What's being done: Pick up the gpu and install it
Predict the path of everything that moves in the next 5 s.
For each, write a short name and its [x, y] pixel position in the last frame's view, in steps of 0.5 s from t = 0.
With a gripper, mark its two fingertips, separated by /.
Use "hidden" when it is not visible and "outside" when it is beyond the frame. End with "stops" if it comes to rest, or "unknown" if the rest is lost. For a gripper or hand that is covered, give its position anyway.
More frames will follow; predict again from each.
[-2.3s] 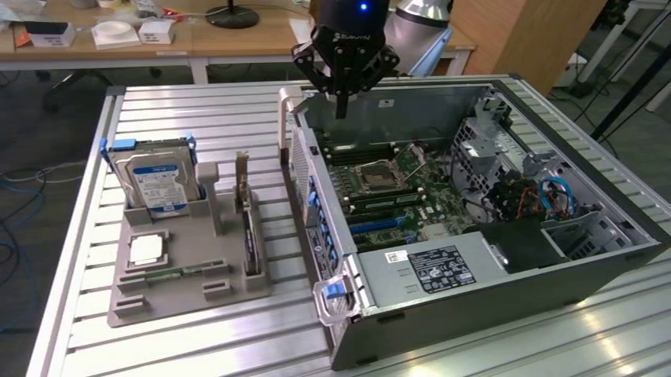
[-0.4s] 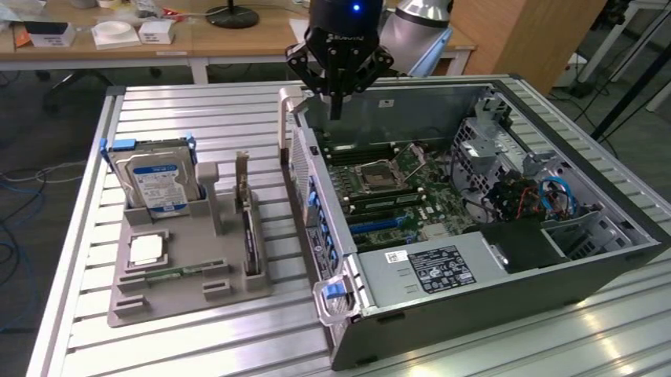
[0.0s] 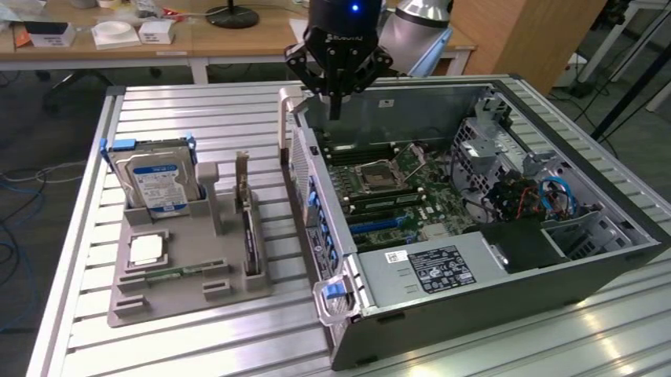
gripper: [331, 117]/[331, 117] [331, 117]/[330, 117] [330, 117]/[329, 117] [329, 117]/[328, 117] [328, 117]/[327, 117] [325, 118]/[325, 118] [323, 118]/[323, 118] [321, 118]/[320, 118] stops

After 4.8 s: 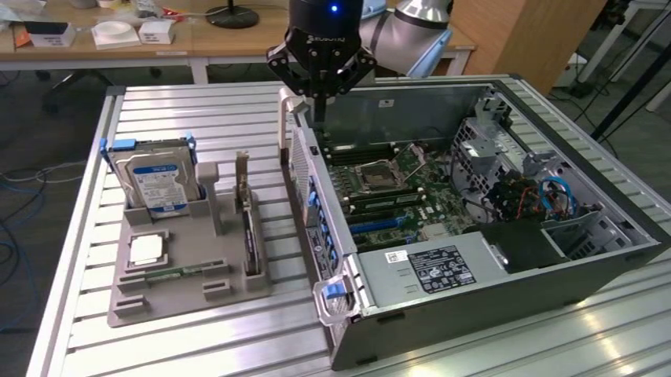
gripper: [317, 119]/[316, 119] [315, 119]/[314, 119] [313, 119]/[312, 119] [311, 119]/[310, 119] [309, 120]/[308, 120] [307, 120]/[306, 120] [305, 120]/[305, 120] [304, 120]/[303, 120] [302, 120]/[302, 120] stops

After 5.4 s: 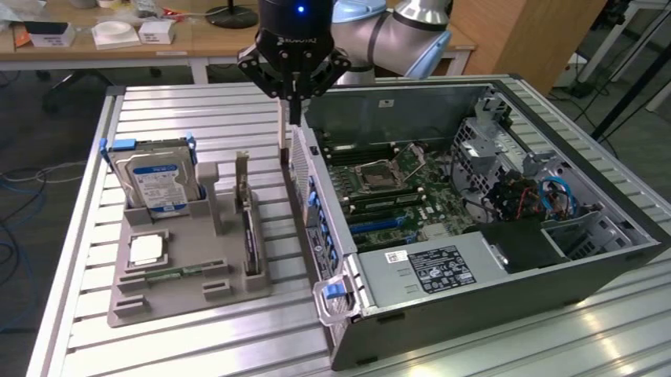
gripper: [293, 121]/[293, 121] [289, 122]/[288, 122] [284, 122]/[283, 122] [279, 123]/[279, 123] [274, 124]/[273, 124] [269, 124]/[268, 124] [263, 125]/[263, 125] [258, 126]/[258, 126] [253, 126]/[253, 126] [248, 127]/[248, 127] [244, 127]/[244, 127]

